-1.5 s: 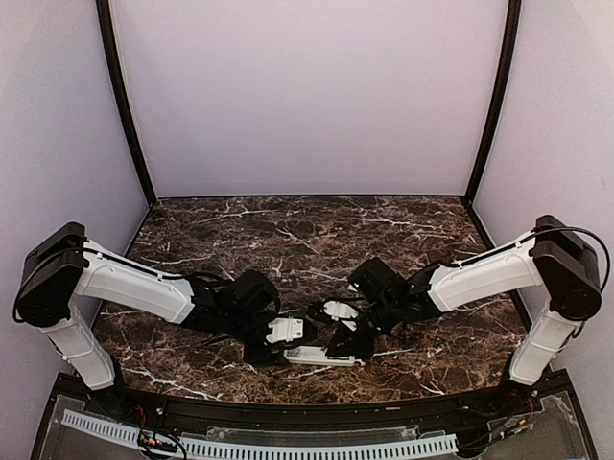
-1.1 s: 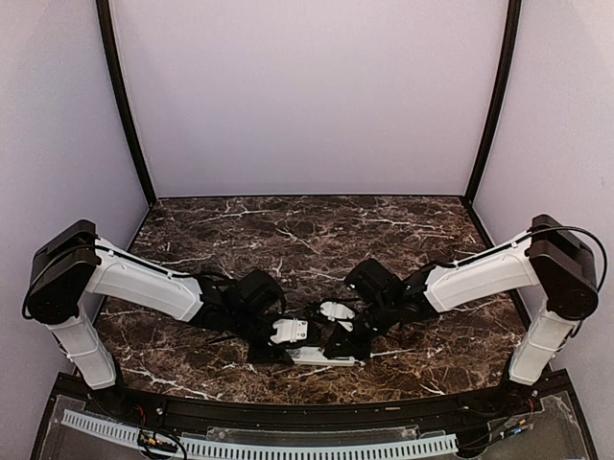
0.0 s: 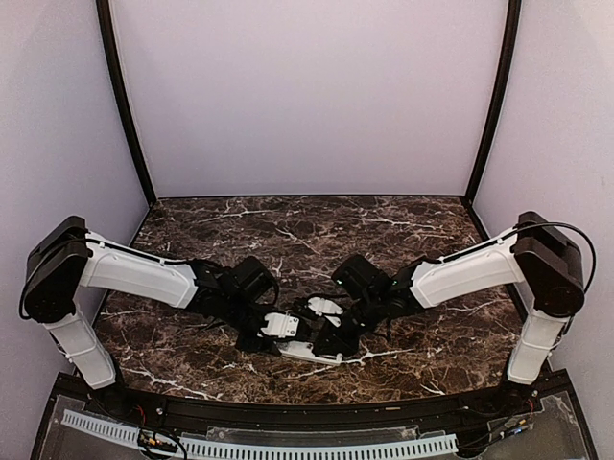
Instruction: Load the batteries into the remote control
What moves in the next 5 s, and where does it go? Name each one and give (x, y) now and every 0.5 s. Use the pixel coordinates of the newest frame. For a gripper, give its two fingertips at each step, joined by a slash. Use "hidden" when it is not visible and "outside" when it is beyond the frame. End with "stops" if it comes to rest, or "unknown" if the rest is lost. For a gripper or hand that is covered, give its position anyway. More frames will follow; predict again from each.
robot's left gripper: (281, 337)/(278, 351) (272, 323)/(270, 346) (265, 318)/(264, 341) (263, 316)/(263, 340) (263, 316)/(263, 340) (261, 313)/(261, 337) (260, 310)/(261, 335) (260, 312)/(261, 336) (280, 316)/(279, 334) (304, 341)/(299, 361) (312, 334)/(311, 352)

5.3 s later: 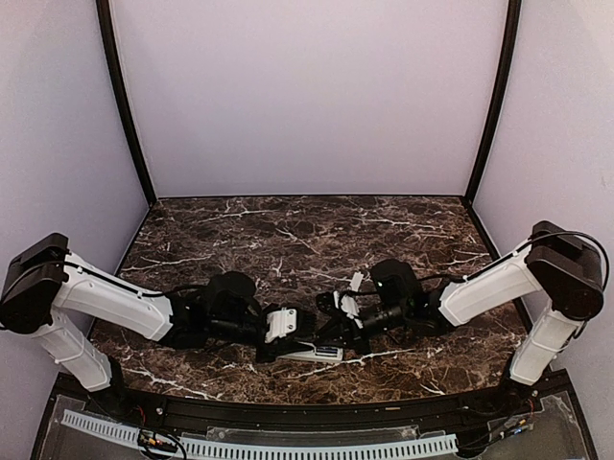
robot's left gripper: (312, 336)/(312, 348) (311, 340)/(311, 346) (310, 341)/(310, 345) (294, 329)/(295, 354) (293, 332)/(290, 358) (290, 333)/(285, 358) (290, 334)/(284, 359) (290, 334)/(284, 359) (282, 336)/(276, 361) (283, 342)/(278, 361) (287, 348)/(286, 364)
robot's right gripper: (315, 343)/(314, 341) (312, 349)/(312, 346) (313, 350)/(313, 348) (315, 354)/(315, 351) (318, 353)/(318, 351) (316, 356)/(315, 350) (316, 358)/(315, 347) (318, 358)/(317, 347) (318, 303)/(324, 286) (343, 241)/(371, 230) (356, 306)/(386, 307)

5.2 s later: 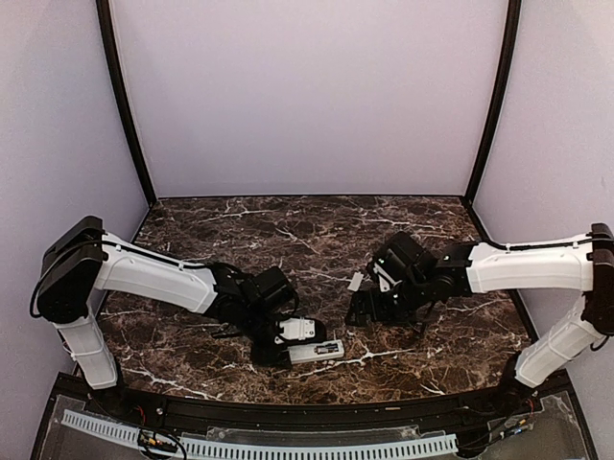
robot's left gripper: (289, 350)/(289, 368) (280, 345)/(282, 366) (270, 342)/(272, 363) (267, 344)/(270, 365) (267, 345)/(270, 365) (266, 345)/(269, 366) (267, 344)/(270, 365) (267, 333)/(276, 346) (264, 343)/(273, 355) stops
robot's right gripper: (347, 321)/(381, 322) (321, 339)/(355, 337) (314, 349)/(344, 346) (317, 348)/(341, 345) (320, 347)/(340, 344) (320, 347)/(341, 343) (321, 331)/(337, 326) (316, 340)/(316, 340) (321, 350)/(321, 350) stops

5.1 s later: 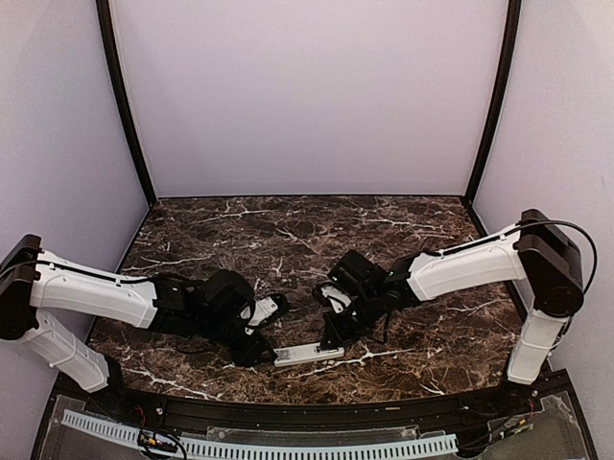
robot's left gripper: (267, 346)/(276, 358) (266, 348)/(275, 359) (266, 348)/(275, 360) (266, 348)/(275, 359) (266, 348)/(275, 359) (266, 345)/(275, 358) (264, 335)/(274, 350) (252, 282)/(270, 297) (253, 292)/(271, 307) stops
robot's right gripper: (323, 345)/(323, 345) (325, 341)/(325, 341) (328, 344)/(328, 344) (320, 347)/(320, 347) (325, 347)/(325, 347) (334, 347)/(334, 347) (328, 317)/(334, 314) (341, 261)/(358, 253) (344, 291)/(353, 279) (348, 293)/(352, 289) (353, 315)/(353, 315)

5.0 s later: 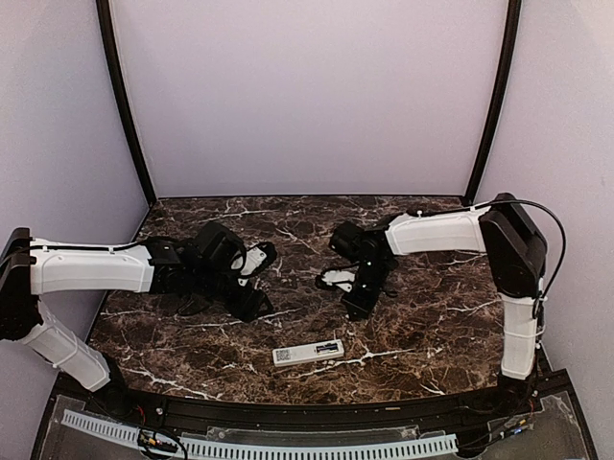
white battery cover: hidden (354, 323) (354, 323) (354, 323) (354, 323) (354, 323) (354, 323) (353, 324) (355, 327) (363, 330) (366, 333)
robot's left gripper: (254, 294)/(272, 309) (267, 298)/(277, 309) (350, 318)/(352, 321) (357, 327)/(358, 327) (353, 333)/(353, 333) (353, 333)/(353, 334) (352, 329)/(352, 329) (352, 329)/(352, 329) (350, 336)/(350, 336) (350, 336)/(350, 337) (362, 323)/(362, 324)
robot's right gripper: (352, 319)/(353, 319) (347, 301)/(351, 298) (364, 300)/(370, 299) (361, 300)/(366, 299) (361, 308)/(369, 307) (360, 308)/(368, 307) (369, 300)/(377, 301) (368, 295)/(375, 296) (358, 308)/(365, 310) (366, 306)/(373, 307) (375, 306)/(382, 307)

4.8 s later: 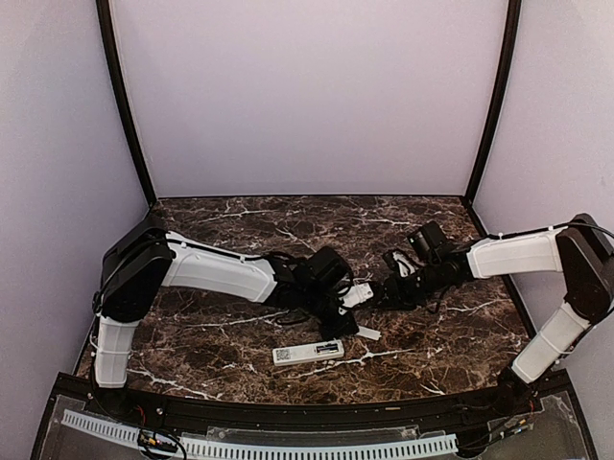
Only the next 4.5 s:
white battery cover: (366, 333) (365, 333) (363, 334) (357, 334) (354, 334) (355, 334) (357, 340) stops
robot's left gripper: (356, 332)/(356, 332) (359, 330)/(359, 331) (353, 327)/(354, 328) (353, 326)/(353, 327) (352, 318)/(355, 323) (349, 318)/(352, 322) (352, 321)/(353, 323) (353, 322)/(354, 324) (360, 321)/(363, 330) (356, 332)/(357, 336)
robot's right gripper: (373, 305)/(381, 306) (375, 307)/(383, 308) (376, 311)/(383, 313) (376, 313)/(383, 315) stops

